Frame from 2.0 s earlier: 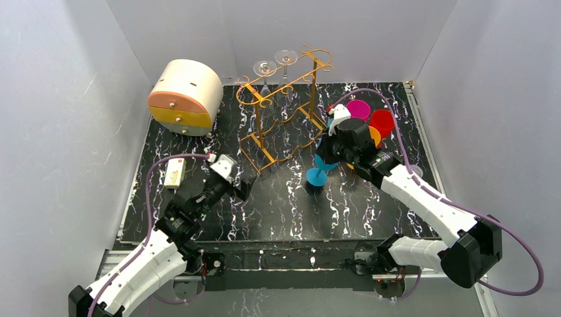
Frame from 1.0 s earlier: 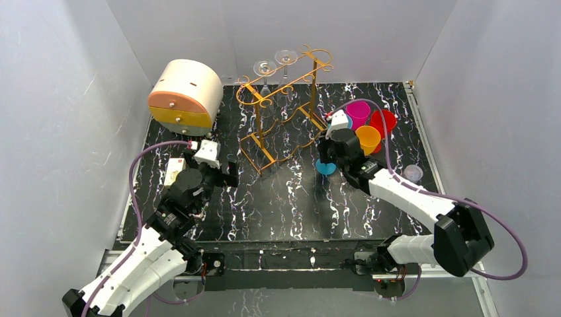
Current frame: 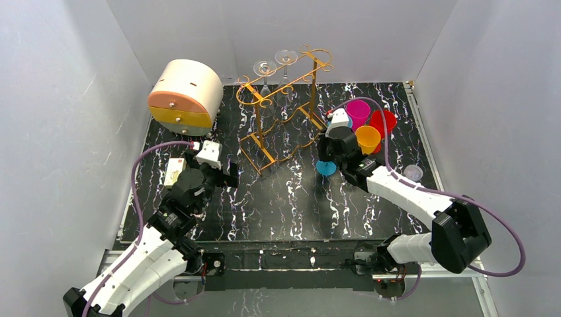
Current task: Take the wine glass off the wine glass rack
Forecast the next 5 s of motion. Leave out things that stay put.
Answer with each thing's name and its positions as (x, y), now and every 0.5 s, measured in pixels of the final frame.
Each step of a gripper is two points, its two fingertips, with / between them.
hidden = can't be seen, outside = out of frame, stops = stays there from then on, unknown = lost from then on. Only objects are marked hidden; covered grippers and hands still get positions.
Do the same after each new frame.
robot's left gripper: (210, 154)/(239, 162) (212, 155)/(240, 163) (212, 157)/(240, 164) (213, 157)/(241, 165) (214, 158)/(241, 166) (216, 159)/(243, 168) (216, 159)/(243, 168) (214, 158)/(241, 166) (205, 156)/(233, 161) (197, 157)/(227, 160) (198, 157)/(228, 159)
robot's right gripper: (319, 145)/(320, 145) (313, 148)/(323, 147) (311, 144)/(326, 142) (309, 148)/(320, 145) (315, 150)/(319, 149) (318, 144)/(318, 144) (318, 141)/(320, 141) (313, 141)/(328, 138) (316, 138)/(340, 135) (320, 145)/(343, 144) (313, 144)/(335, 148)

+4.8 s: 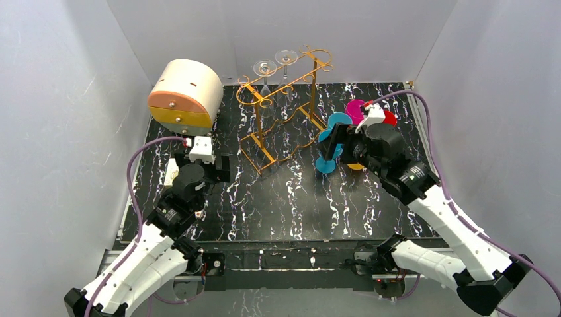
robot's left gripper: (196, 156)/(225, 158) (199, 154)/(228, 153) (193, 144)/(223, 140) (215, 120)/(246, 123) (223, 76)/(251, 76) (247, 64)/(262, 60) (252, 54)/(256, 51) (252, 63)/(256, 59) (264, 63)/(267, 61) (264, 69)/(266, 68) (263, 68)/(264, 67)
robot's right gripper: (318, 144)/(341, 145) (312, 146)/(334, 150) (309, 157)/(330, 163) (310, 156)/(328, 162) (313, 151)/(330, 155) (325, 134)/(348, 135) (326, 130)/(350, 129) (317, 134)/(341, 132) (317, 132)/(341, 130) (317, 130)/(341, 129) (324, 121)/(349, 121)

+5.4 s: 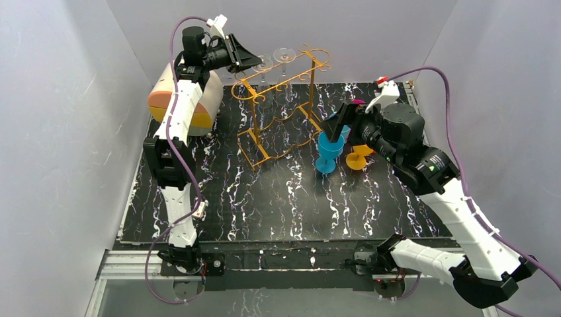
clear wine glass: (263, 86) (260, 84) (259, 78) (250, 70) (229, 72) (212, 74) (224, 99) (248, 138) (264, 154) (278, 163) (286, 167)
robot's left gripper: (259, 62)/(261, 60) (260, 58)/(260, 58) (258, 51)/(258, 50) (253, 46)/(253, 46) (221, 47)/(222, 46) (210, 52)/(211, 51) (206, 71)/(206, 70) (249, 128)/(250, 128) (284, 167)/(285, 167) (287, 158)/(288, 159) (287, 156)/(289, 156)
robot's right gripper: (321, 122)/(346, 121) (320, 123)/(344, 122) (320, 123)/(344, 122) (315, 129)/(339, 128) (307, 133)/(330, 133) (305, 137)/(326, 137) (304, 142)/(324, 142) (299, 153)/(312, 159) (297, 167)/(304, 171) (292, 164)/(294, 165) (293, 162)/(293, 162)

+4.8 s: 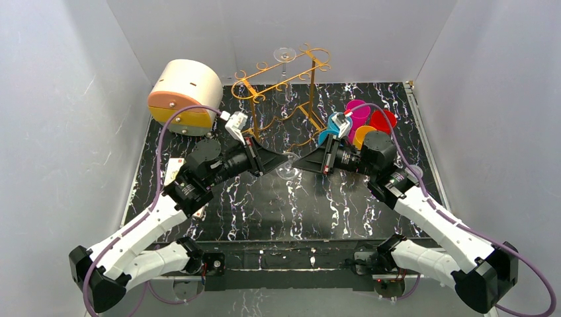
clear wine glass: (286, 167) (287, 166) (285, 162) (284, 156) (285, 152) (285, 157) (289, 170) (293, 173) (294, 177) (299, 178) (300, 178)
robot's left gripper: (287, 157)/(288, 157) (281, 156)/(291, 159) (285, 162)/(288, 164) (291, 164)/(292, 164) (293, 163)/(294, 163) (294, 178)/(295, 178) (288, 195)/(289, 196) (283, 205)/(283, 207) (278, 214)/(278, 217) stops
robot's right gripper: (292, 164)/(292, 164) (292, 162)/(292, 162) (290, 158)/(290, 158) (291, 155)/(291, 154) (293, 153)/(294, 152) (292, 154)/(300, 152) (299, 152)/(316, 154) (305, 138)/(322, 136) (314, 138)/(320, 142) (313, 140)/(316, 148) (316, 147)/(316, 155)

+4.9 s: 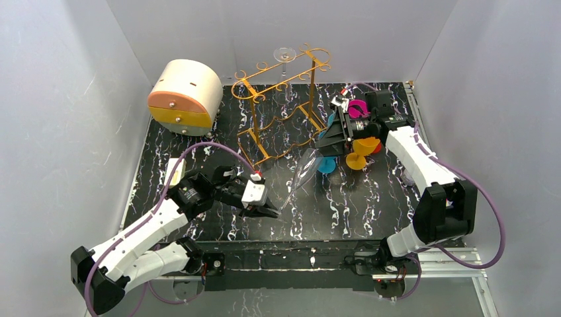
clear wine glass: (300, 178) (301, 179) (301, 182) (301, 182) (300, 183) (299, 184) (298, 185) (298, 185) (306, 184) (328, 180) (355, 170)
robot's left gripper: (279, 214)/(278, 217) (278, 214)/(277, 217) (275, 213)/(274, 215) (272, 211)/(271, 214) (271, 210)/(270, 212) (271, 205)/(268, 213) (271, 203)/(265, 223) (271, 199)/(264, 223) (268, 180)/(265, 207) (250, 148)/(269, 173) (244, 132)/(271, 147)
robot's right gripper: (315, 145)/(315, 154) (315, 152)/(314, 157) (313, 156)/(312, 159) (311, 161)/(311, 161) (311, 161)/(311, 161) (312, 162)/(312, 163) (311, 163)/(311, 164) (312, 164)/(312, 164) (315, 165)/(315, 165) (336, 163)/(337, 163) (364, 153)/(365, 153)

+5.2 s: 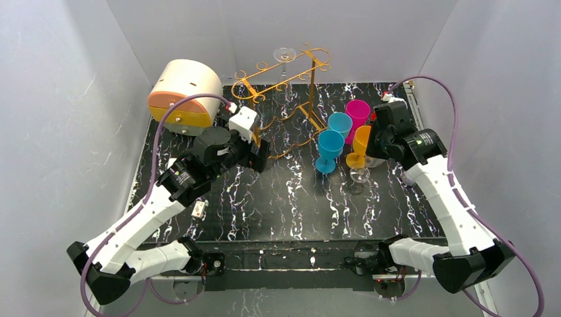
clear wine glass: (368, 163) (381, 164) (380, 161) (366, 165) (358, 165) (353, 164) (352, 162) stops
robot's left gripper: (244, 135)/(271, 150) (238, 136)/(265, 151) (237, 137)/(264, 153) (236, 137)/(262, 153) (233, 138)/(260, 152) (230, 140)/(258, 153) (224, 140)/(253, 152) (222, 140)/(251, 151) (215, 145)/(245, 154) (188, 132)/(219, 130) (191, 68)/(221, 66)
robot's right gripper: (369, 150)/(370, 150) (378, 152)/(379, 153) (379, 148)/(379, 148) (365, 150)/(366, 150) (355, 152)/(356, 152) (351, 151)/(352, 151) (350, 148)/(350, 148) (347, 148)/(353, 148) (347, 140)/(354, 141) (348, 135)/(358, 136) (348, 133)/(359, 135)

